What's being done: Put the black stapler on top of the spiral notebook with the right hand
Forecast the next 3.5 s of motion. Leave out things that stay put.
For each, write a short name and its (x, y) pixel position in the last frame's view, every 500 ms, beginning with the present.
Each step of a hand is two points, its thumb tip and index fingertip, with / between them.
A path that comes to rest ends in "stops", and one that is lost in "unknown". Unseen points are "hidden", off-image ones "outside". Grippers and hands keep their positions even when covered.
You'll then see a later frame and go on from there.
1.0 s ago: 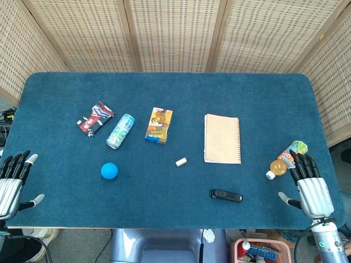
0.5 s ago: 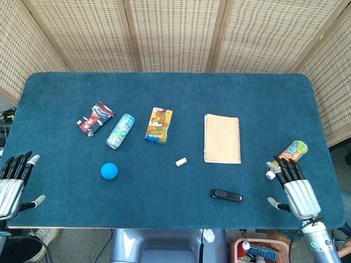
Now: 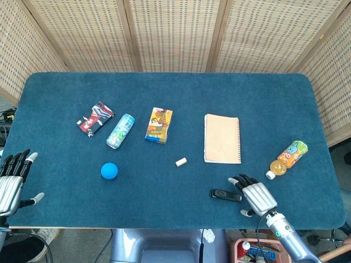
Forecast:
black stapler: (226, 196) (225, 193) (217, 184) (213, 146) (213, 134) (218, 131) (221, 135) (222, 135)
right robot hand: (241, 211)/(229, 179) (231, 198)/(227, 184) (224, 188)/(221, 174) (219, 151)/(216, 139) (219, 141)/(218, 128) (223, 138)/(222, 124) (224, 144)/(223, 122) (229, 149)/(227, 118)

